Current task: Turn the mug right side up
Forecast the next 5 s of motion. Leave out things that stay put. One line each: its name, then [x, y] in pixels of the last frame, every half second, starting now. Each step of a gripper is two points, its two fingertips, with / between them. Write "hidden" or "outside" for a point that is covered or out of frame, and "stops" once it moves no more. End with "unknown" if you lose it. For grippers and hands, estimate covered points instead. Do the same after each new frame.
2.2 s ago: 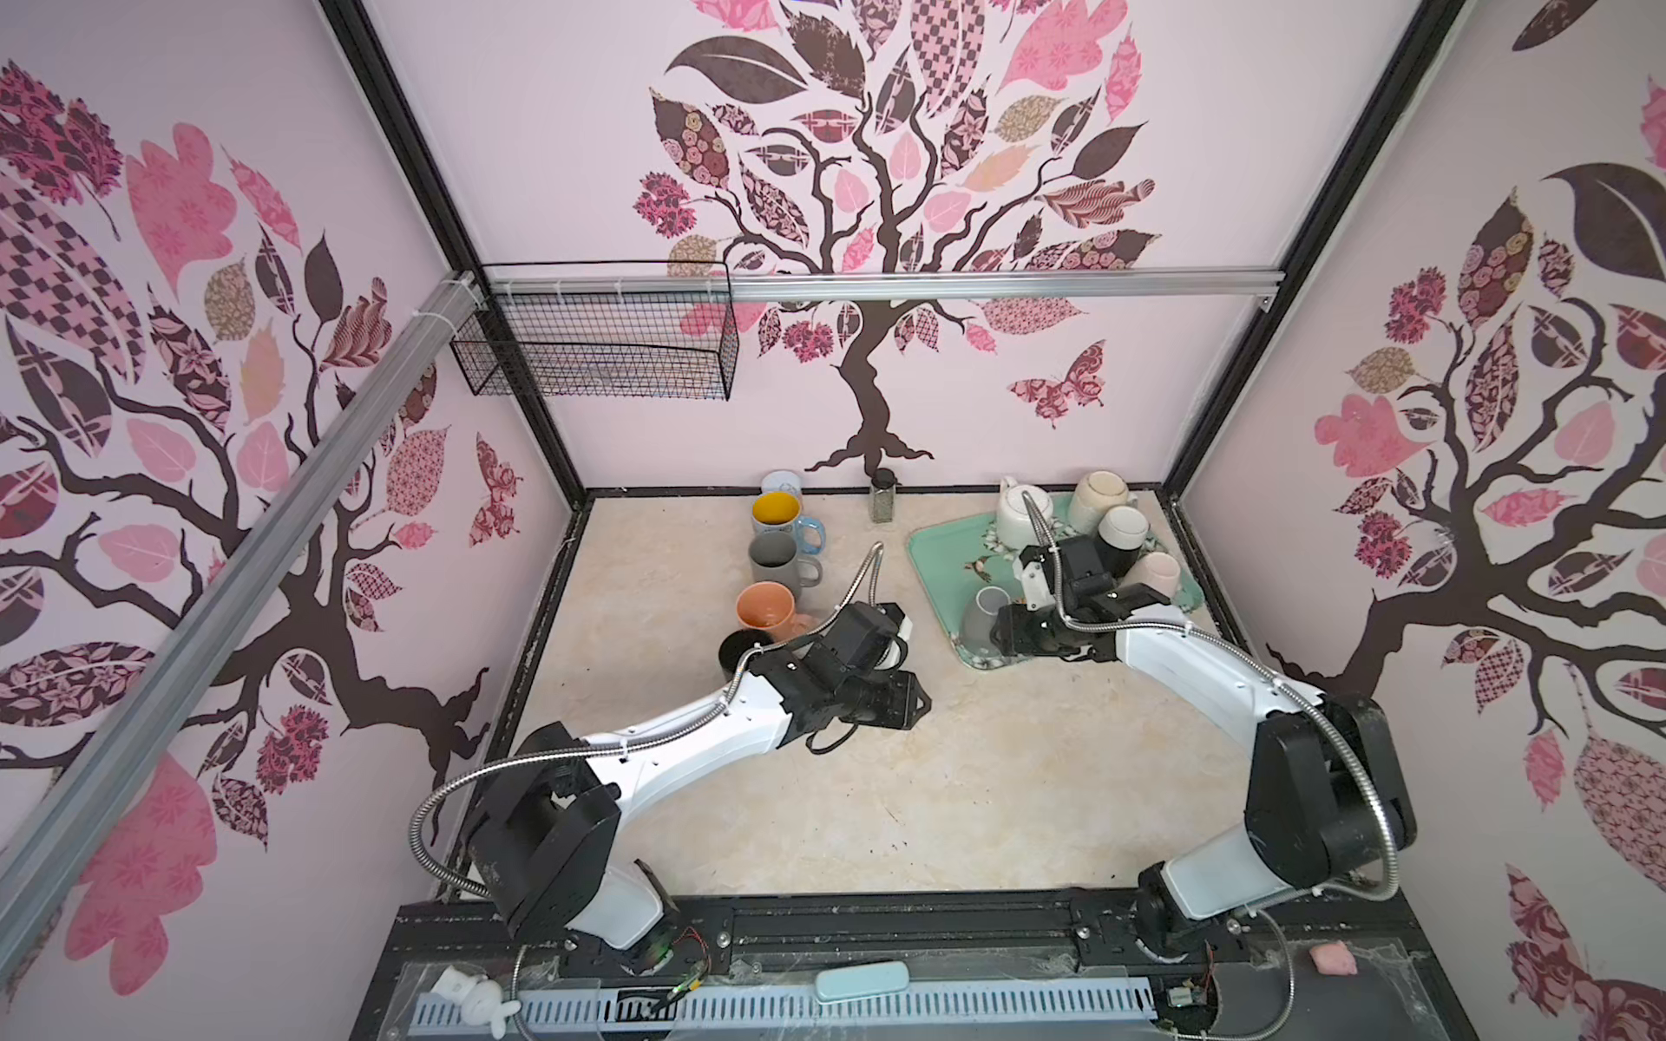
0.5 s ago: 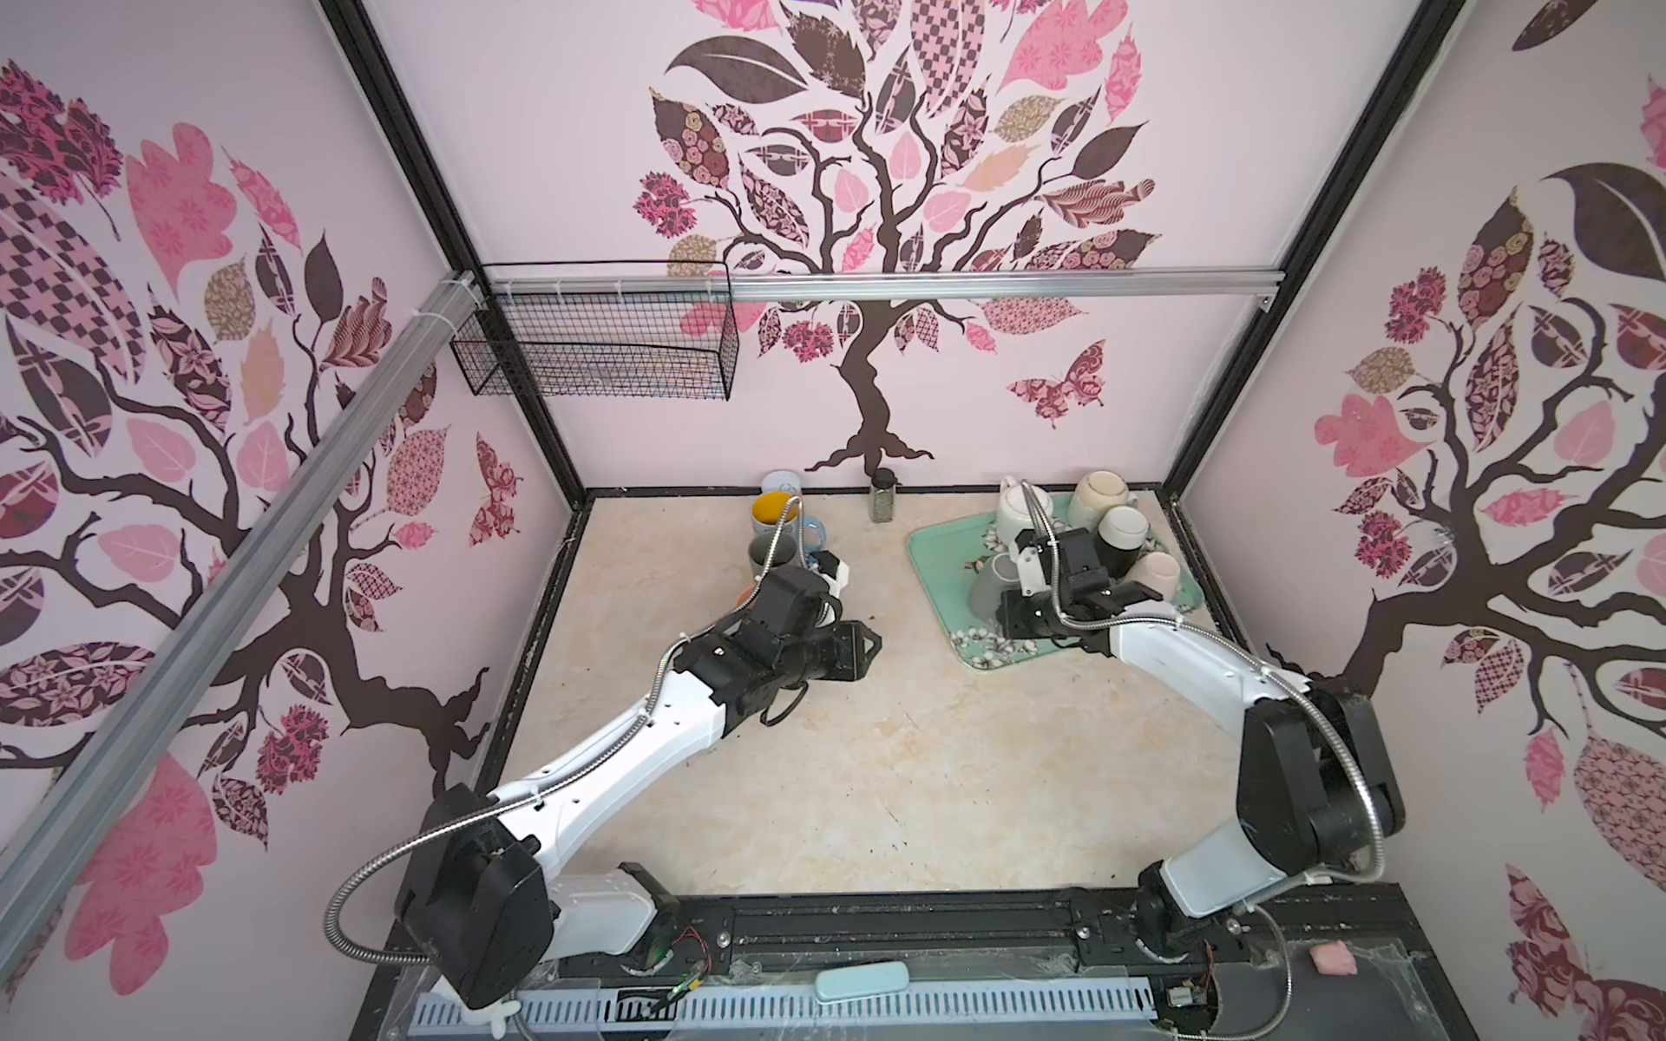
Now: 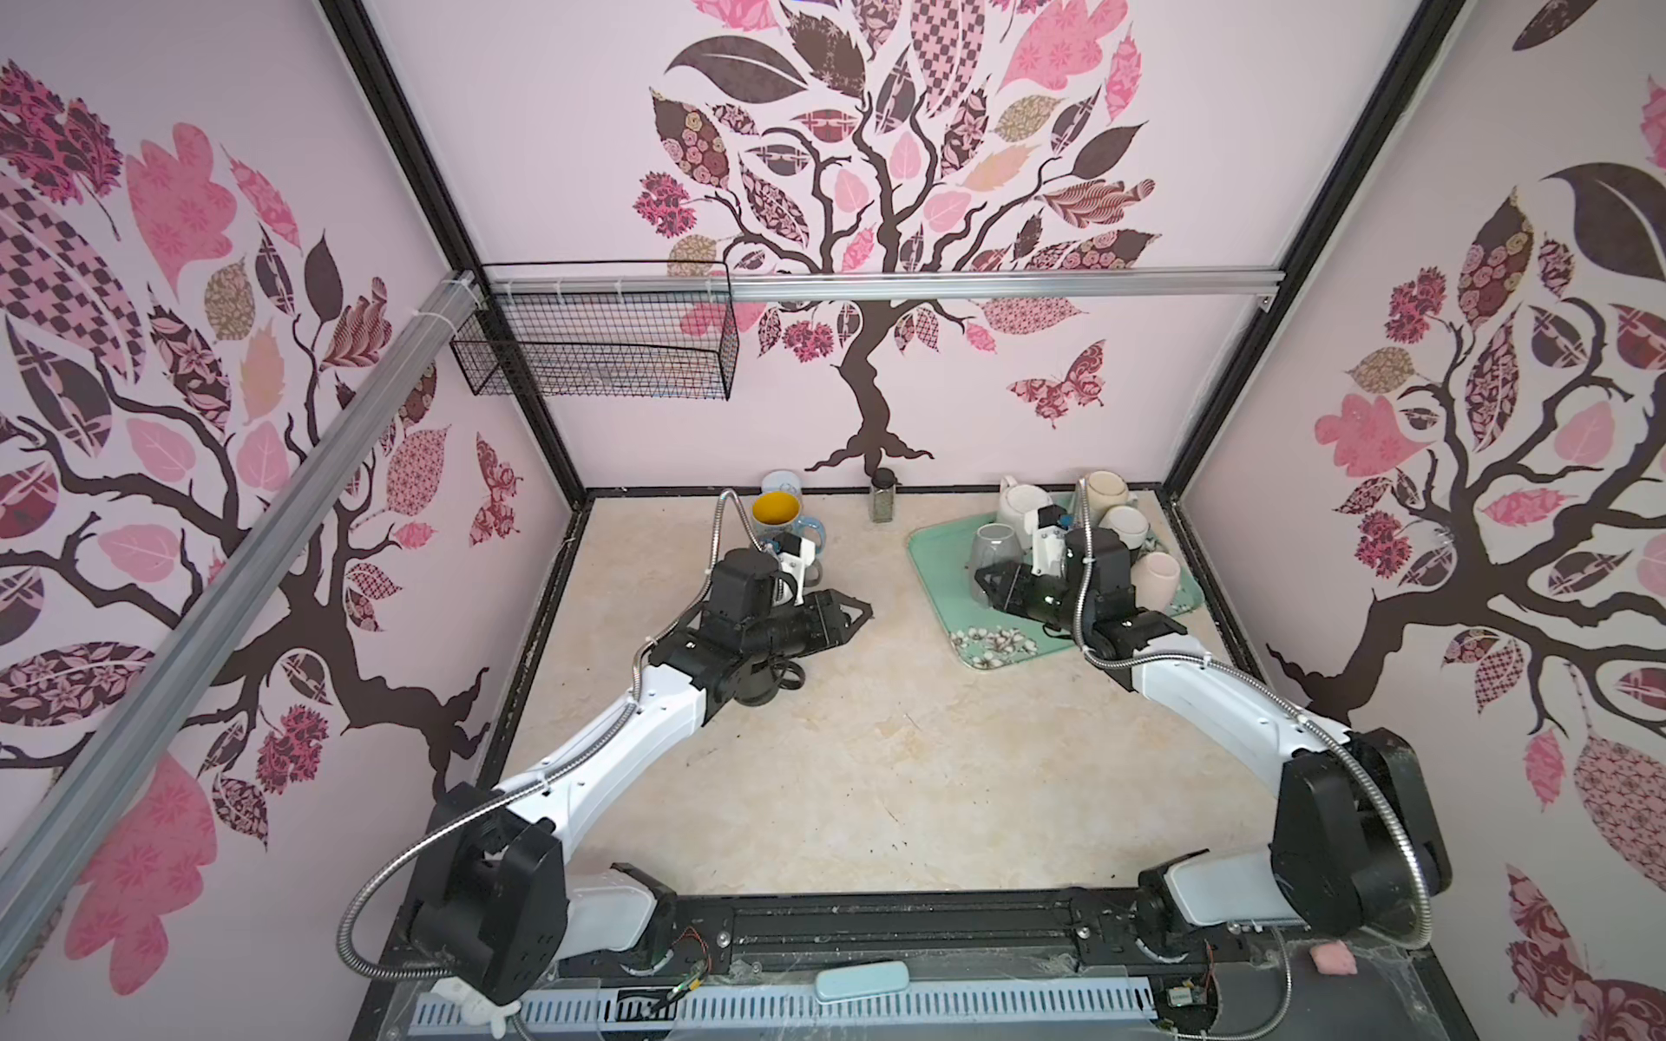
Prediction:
grey mug: [992, 552] [984, 544] [981, 573] [981, 583] [985, 587] [989, 590] [998, 597] [1002, 601] [998, 606] hidden hidden
left gripper: [869, 617]/[869, 606] [895, 609]/[901, 596] [906, 625]/[908, 612] [914, 632]/[916, 619] [944, 612]/[948, 599] [975, 592]/[980, 579] [997, 599]/[1002, 584] [1005, 601]/[1010, 586] [961, 585]/[966, 572] [939, 592]/[944, 579] [933, 595]/[937, 582]
right gripper: [979, 580]/[987, 567] [963, 562]/[979, 552] [966, 588]/[981, 578] [963, 604]/[979, 593] [962, 609]/[980, 598] [961, 613]/[981, 603] [976, 614]/[995, 604] [992, 619]/[1007, 606] [973, 633]/[982, 618] [968, 646]/[981, 633] [971, 647]/[983, 633]

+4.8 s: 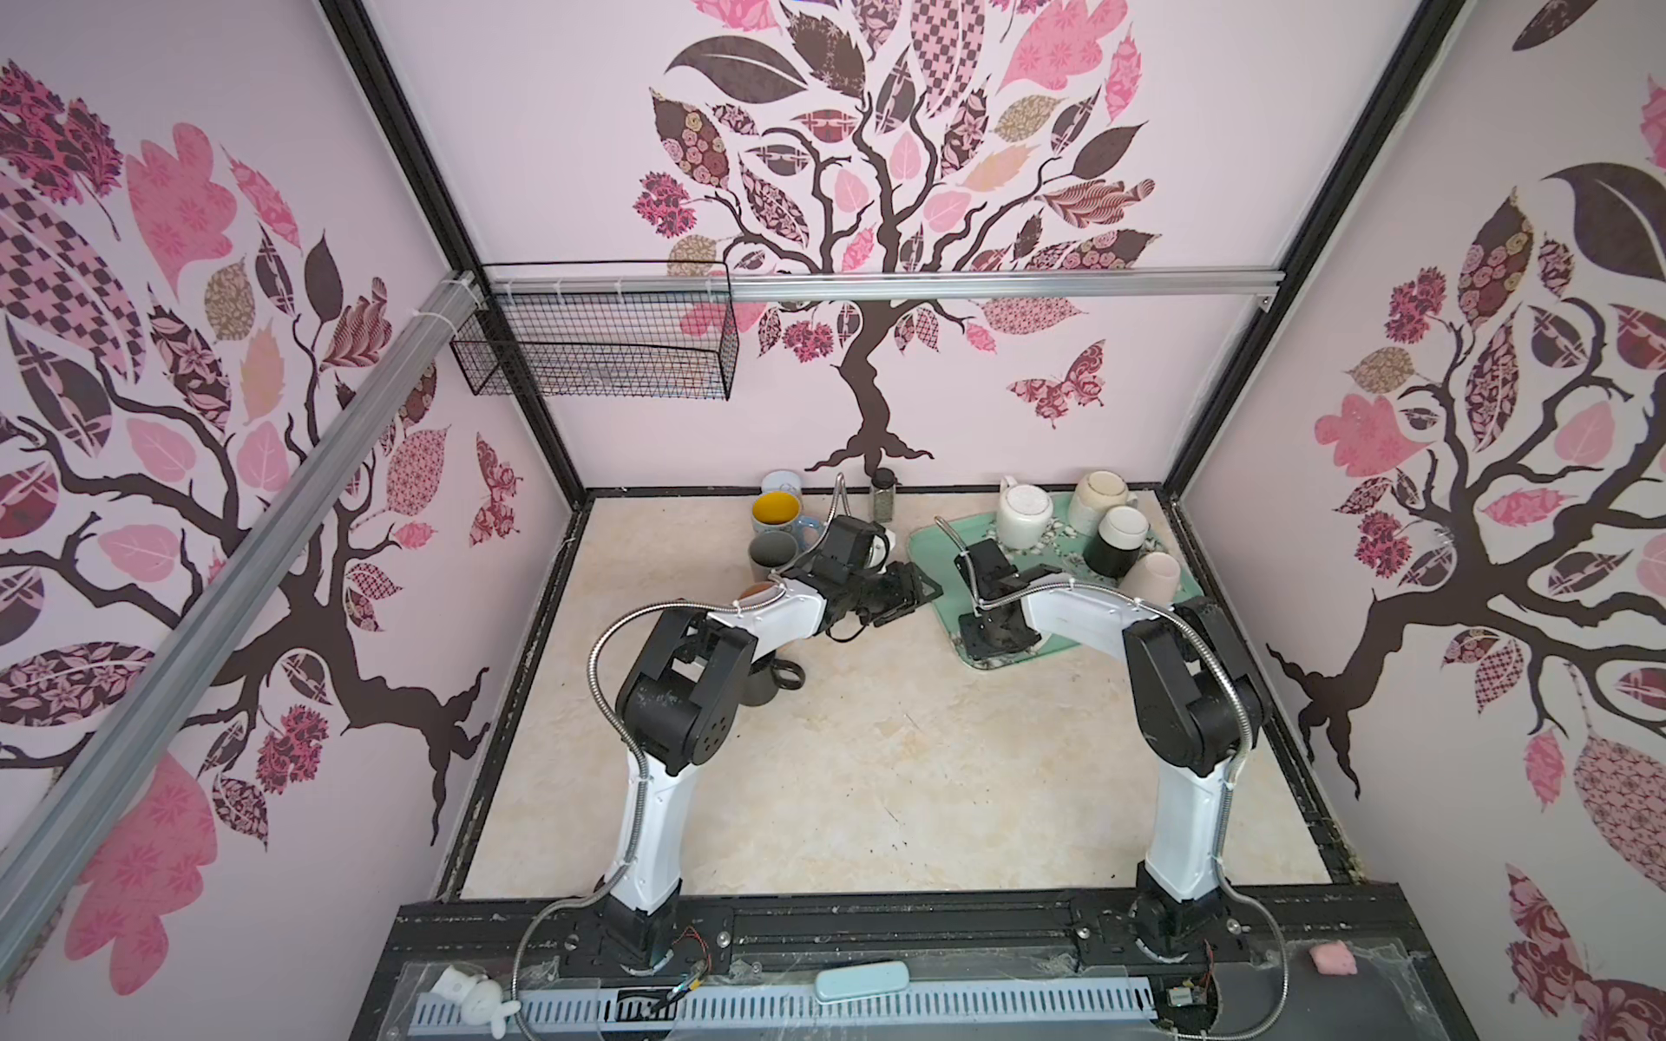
grey mug: hidden hidden [1005, 552] [997, 537] [990, 543] [979, 551] [965, 568] [949, 587] [937, 613] [917, 646] [907, 659]
left gripper: [937, 596]/[940, 583] [929, 593]/[934, 580] [932, 579]/[934, 566] [956, 604]/[968, 579] [955, 609]/[969, 585] [955, 599]/[968, 573] [941, 597]/[954, 574] [922, 598]/[936, 577] [912, 607]/[925, 592] [896, 632]/[907, 621] [886, 641]/[897, 631]
right gripper: [968, 653]/[981, 640] [974, 640]/[984, 625] [981, 582]/[991, 569] [960, 551]/[977, 543] [955, 554]/[971, 544] [955, 549]/[969, 539] [963, 553]/[966, 539] [978, 554]/[969, 536] [959, 587]/[966, 561] [930, 628]/[941, 599] [914, 637]/[924, 612]

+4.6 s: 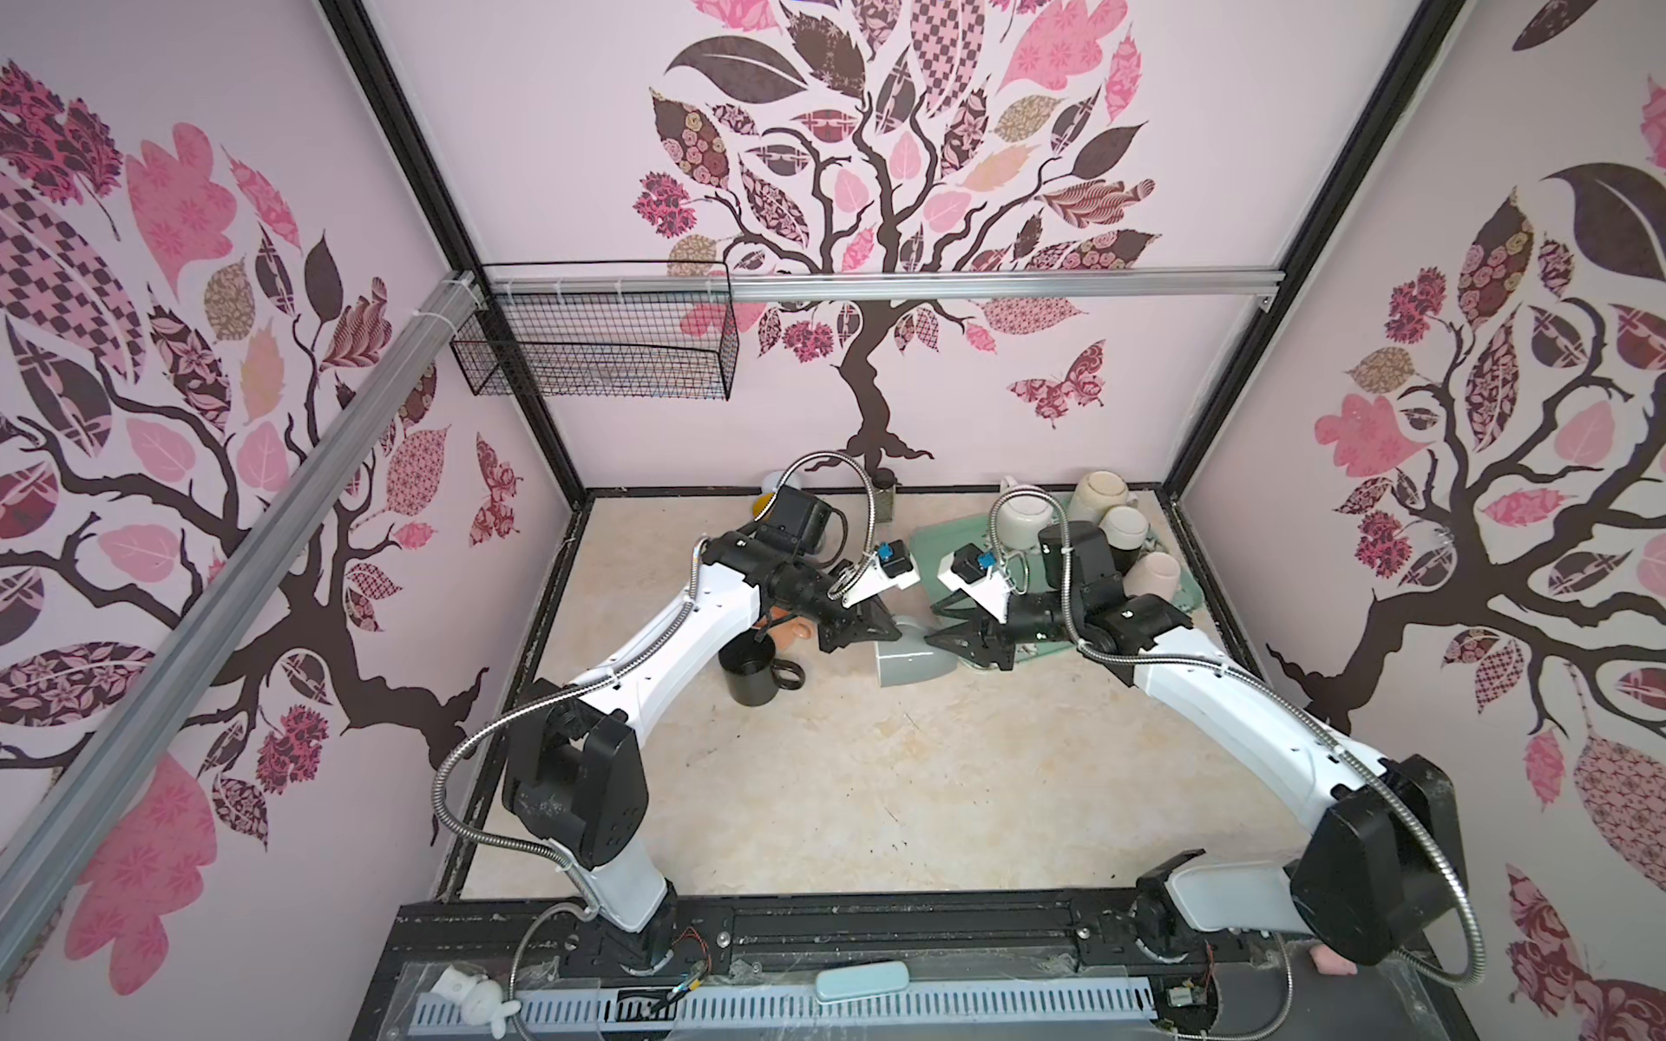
grey mug: [911, 656] [906, 660] [900, 665] [893, 664] [882, 632] [877, 583] [871, 588] [864, 601] [868, 616] [873, 625] [878, 627]
left gripper: [890, 640]/[901, 630] [885, 641]/[896, 632] [879, 642]/[891, 634] [872, 640]/[885, 632] [869, 560]/[862, 541] [846, 528]/[849, 515] [841, 558]/[854, 533] [843, 578]/[862, 547] [851, 602]/[871, 573] [859, 616]/[876, 589] [865, 620]/[880, 594]
right gripper: [924, 638]/[934, 609] [910, 637]/[921, 613] [896, 636]/[907, 616] [885, 632]/[895, 617] [880, 606]/[890, 593] [888, 560]/[901, 547] [881, 579]/[893, 566] [869, 599]/[880, 583] stops

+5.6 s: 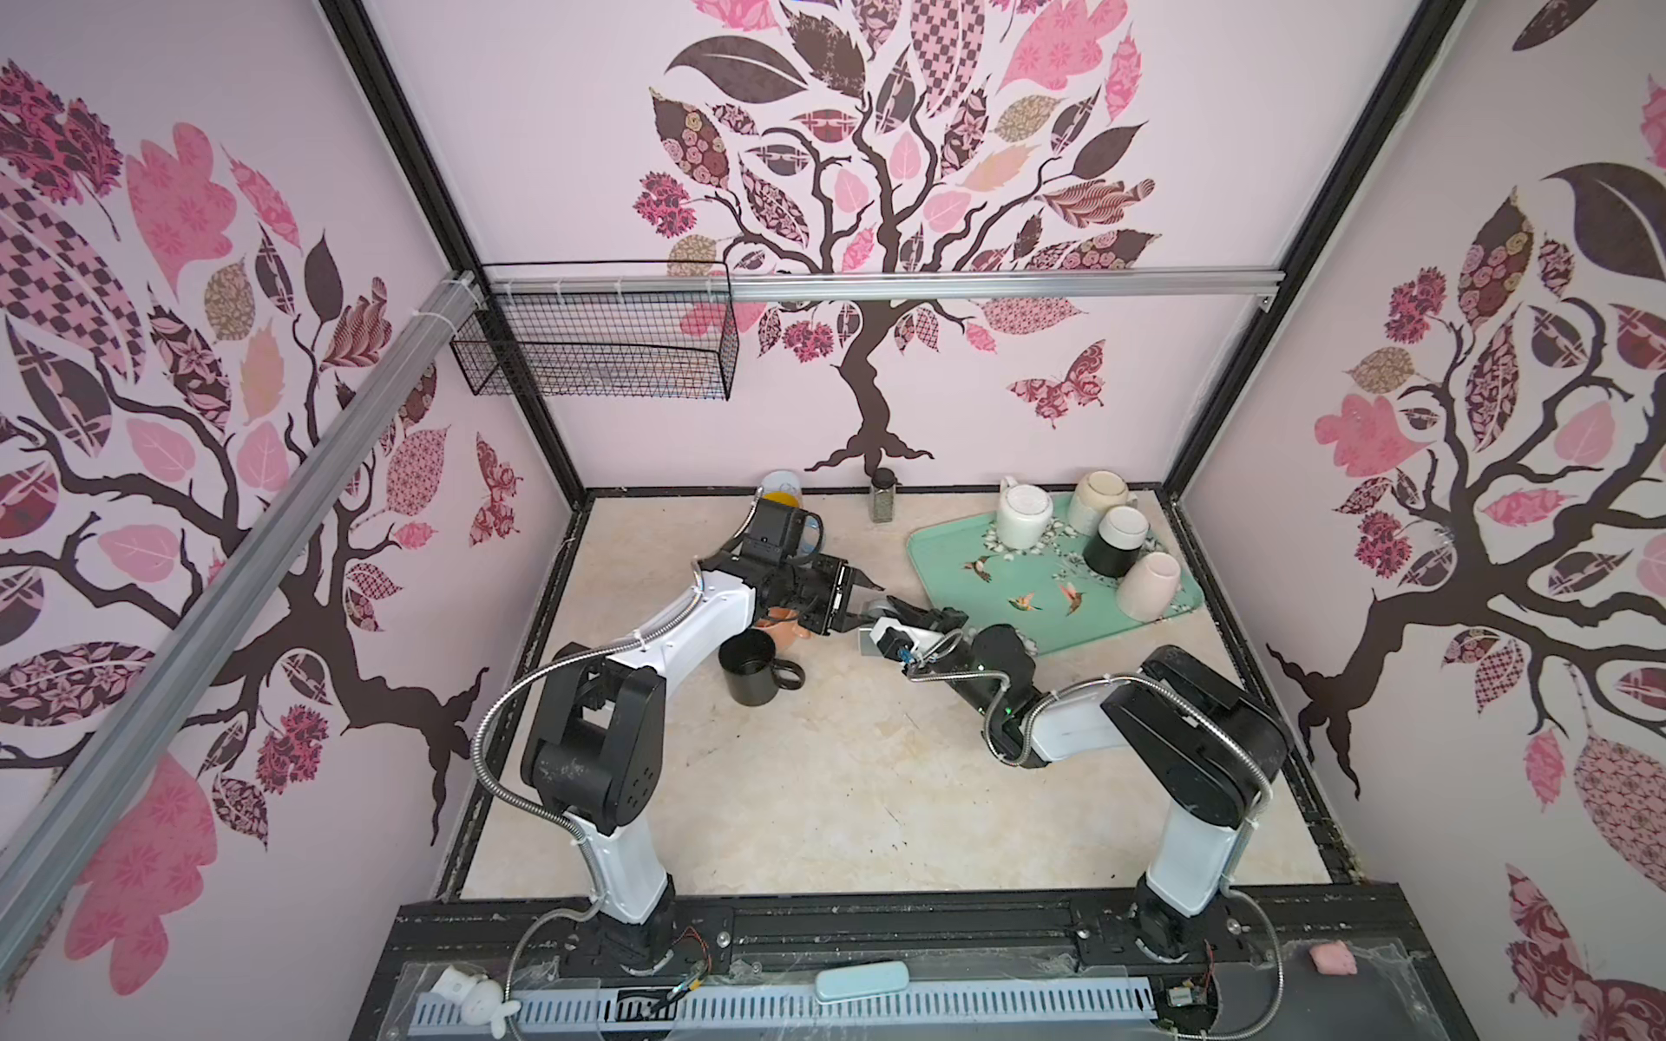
grey mug: [885, 627] [894, 619] [902, 609] [907, 598] [910, 584] [909, 569] [901, 553] [888, 546] [879, 534] [869, 525] [861, 524]
left gripper: [872, 622]/[885, 596] [876, 618]/[886, 596] [879, 613]/[887, 595] [878, 605]/[885, 589] [877, 591]/[885, 576] [877, 575]/[884, 562] [874, 559]/[882, 546] [865, 549]/[875, 536] [855, 539]/[864, 526] [845, 532]/[855, 519] [837, 532]/[848, 519]
right gripper: [872, 612]/[882, 596] [875, 614]/[887, 597] [875, 620]/[890, 600] [866, 637]/[886, 610] [905, 604]/[933, 582] [948, 569]/[984, 554] [964, 576]/[995, 567] [980, 568]/[1004, 561] [988, 552]/[1009, 544] [987, 547]/[1008, 539] [1009, 537]/[1027, 524]

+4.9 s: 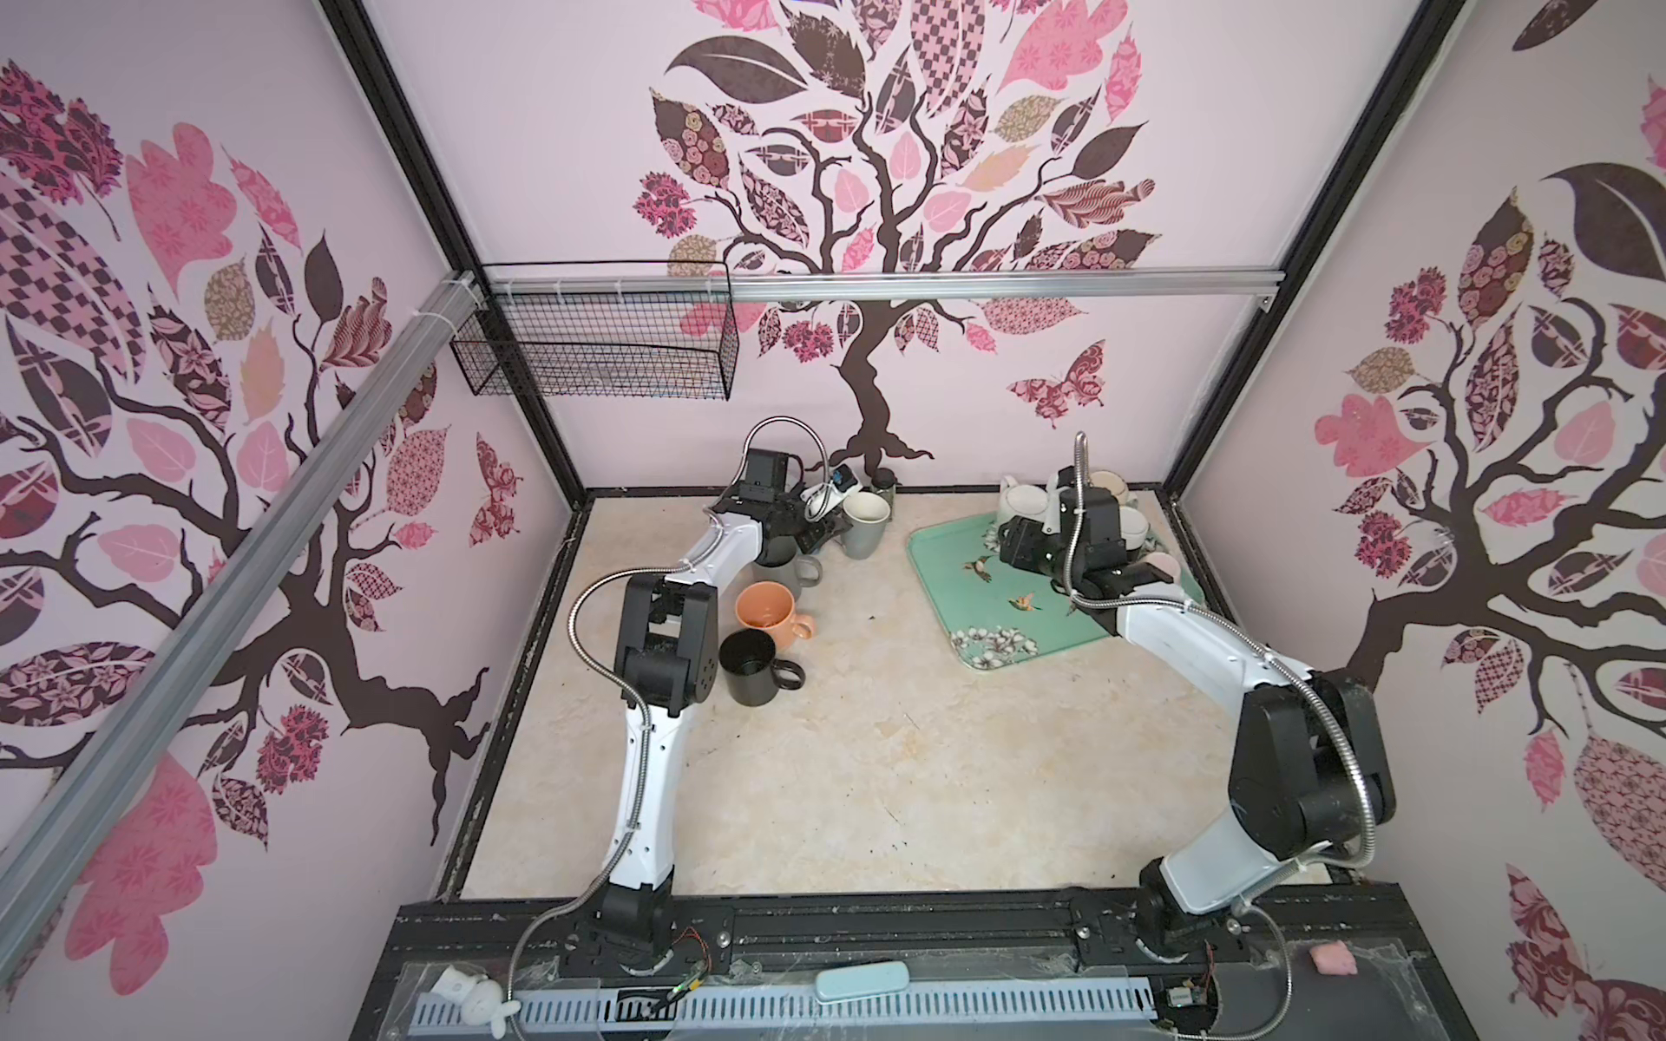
pale pink mug: [1148, 586] [1148, 586] [1148, 586] [1136, 589] [1084, 595] [1028, 604] [1028, 604] [1027, 603] [1026, 602] [1020, 599] [1007, 592]
left gripper: [838, 531]/[849, 518] [833, 536]/[844, 523] [830, 540]/[843, 526] [829, 545]/[853, 529] [843, 560]/[871, 541] [881, 595]/[913, 577] [914, 616]/[940, 596] [955, 628]/[978, 608] [996, 639]/[1016, 620] [1006, 637]/[1024, 618] [970, 616]/[989, 595]
right gripper: [992, 536]/[1010, 523] [1080, 541]/[1096, 530] [1144, 546]/[1159, 538] [1135, 554]/[1151, 543] [1064, 553]/[1079, 537] [988, 549]/[1003, 530] [997, 548]/[1008, 530] [1011, 553]/[1023, 536] [1025, 559]/[1037, 543] [1033, 571]/[1046, 555] [1031, 594]/[1046, 576]

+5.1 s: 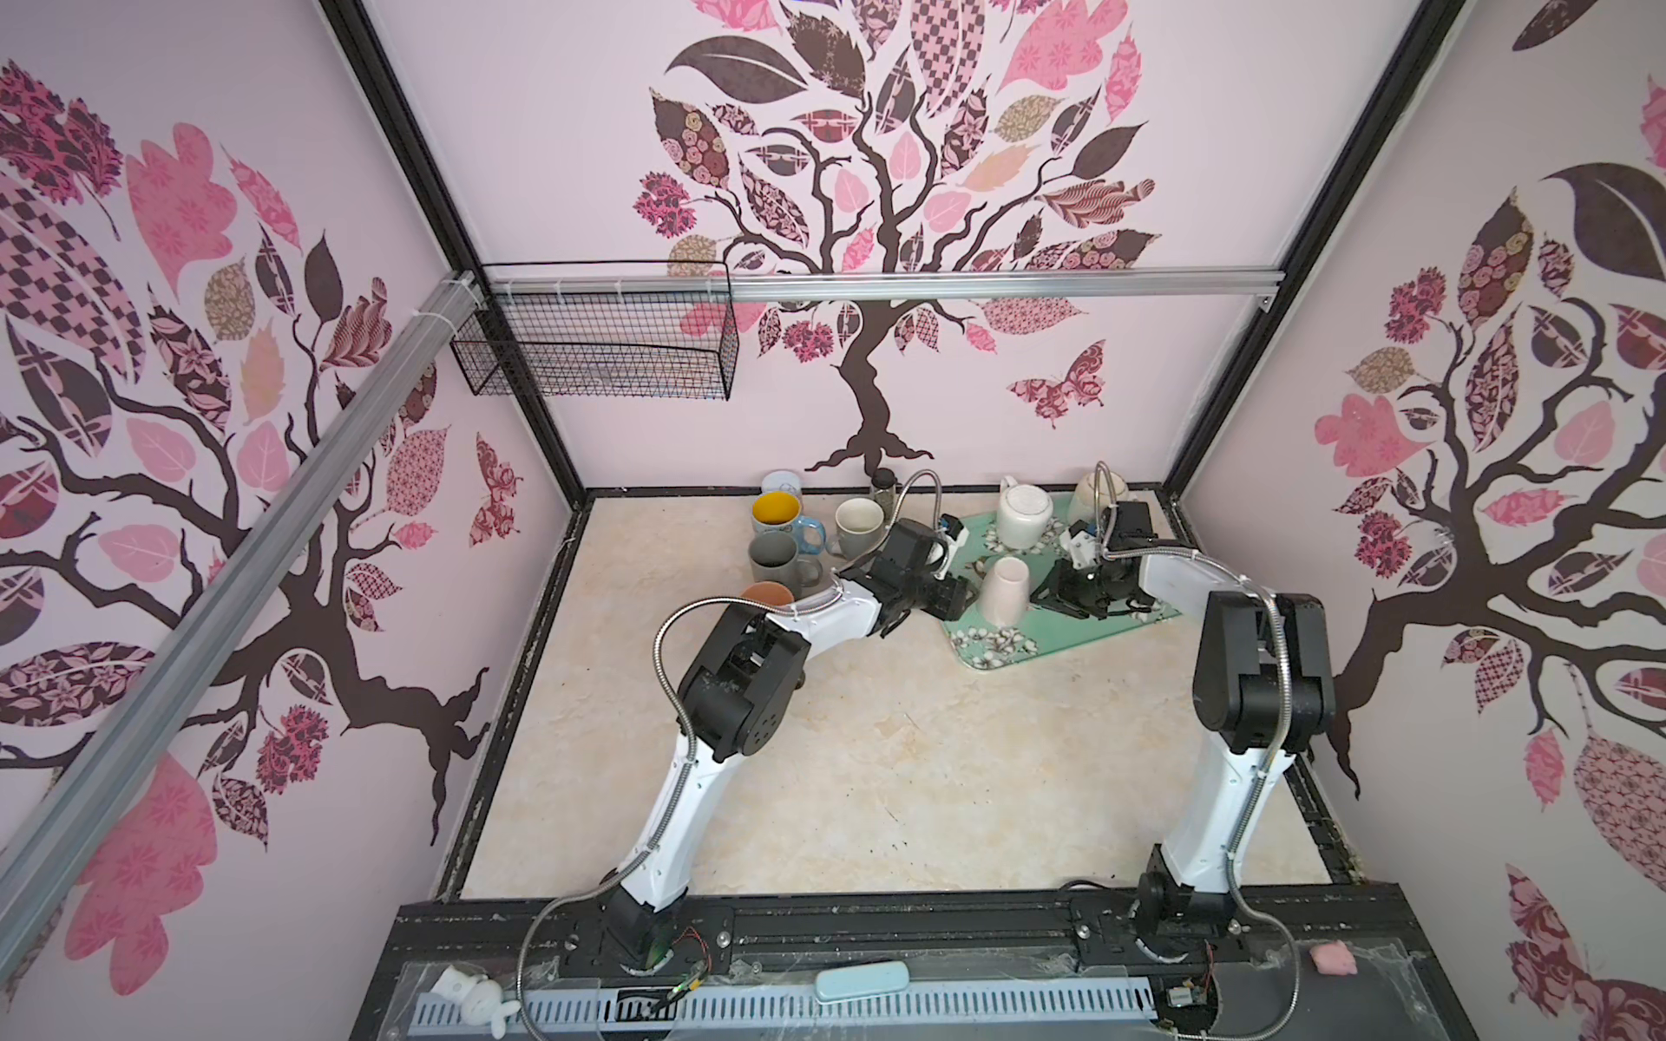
pale pink mug: [1005, 591] [1005, 591] [1007, 596] [1007, 596] [1006, 596] [1005, 596] [1000, 594] [994, 588] [990, 580] [993, 561] [994, 531]
left gripper: [963, 612]/[981, 591] [1002, 648]/[1023, 630] [1018, 653]/[1039, 635] [1000, 640]/[1020, 620] [981, 627]/[1002, 606] [963, 614]/[984, 591] [957, 622]/[979, 599] [952, 629]/[975, 606] [942, 629]/[964, 606] [913, 614]/[933, 590] [888, 599]/[908, 573]
right gripper: [1031, 599]/[1046, 580] [1015, 507]/[1028, 494] [989, 549]/[1002, 534] [998, 561]/[1012, 546] [1007, 573]/[1021, 558] [1015, 586]/[1031, 570] [1015, 597]/[1029, 580] [1010, 601]/[1023, 582] [1002, 599]/[1015, 582] [999, 588]/[1014, 575] [994, 565]/[1013, 554]

